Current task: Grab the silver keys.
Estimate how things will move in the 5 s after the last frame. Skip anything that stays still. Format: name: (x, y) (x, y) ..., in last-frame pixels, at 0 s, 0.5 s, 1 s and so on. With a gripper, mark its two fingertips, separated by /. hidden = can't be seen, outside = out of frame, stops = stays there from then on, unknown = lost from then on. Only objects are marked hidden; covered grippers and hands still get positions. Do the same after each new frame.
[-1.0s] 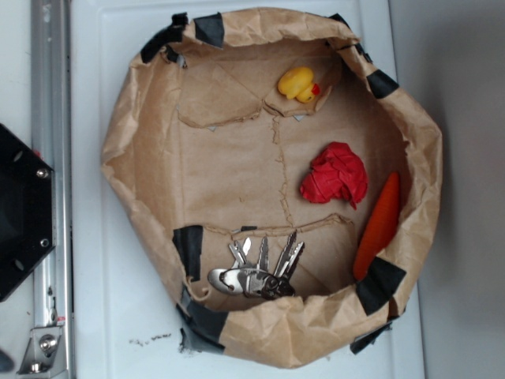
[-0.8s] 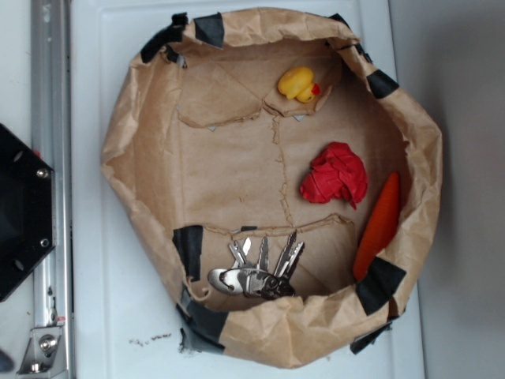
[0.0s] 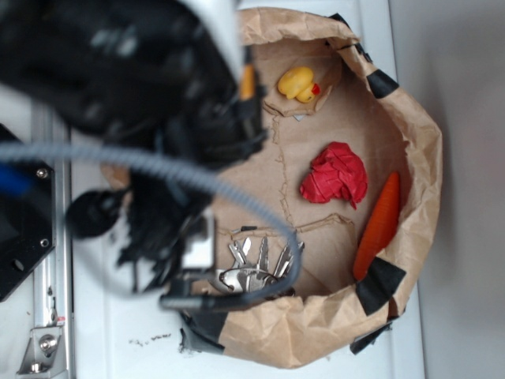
robot's right gripper: (192, 131)/(193, 239) (236, 121)/(234, 207) (239, 159)/(236, 235) (249, 160)/(249, 233) (227, 214)/(218, 286) (225, 231)/(214, 303) (233, 241)/(218, 312) (249, 232)/(240, 303) (255, 220)/(252, 288) (240, 251)/(232, 321) (241, 259)/(233, 328)

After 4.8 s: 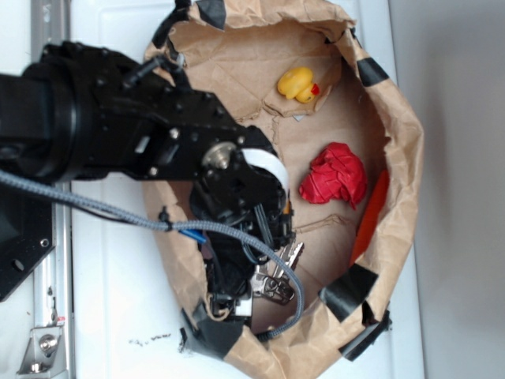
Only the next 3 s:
silver keys: (259, 271) (259, 271) (259, 271) (259, 271) (262, 252) (265, 230) (268, 207)
crumpled red paper: (335, 174) (335, 174) (335, 174) (335, 174) (332, 172) (329, 170) (326, 167)
robot's right gripper: (240, 257)/(232, 327) (244, 267)/(239, 319) (249, 278)/(247, 300) (249, 279)/(247, 298) (246, 278)/(245, 297) (292, 212)/(295, 232) (288, 199)/(291, 221)

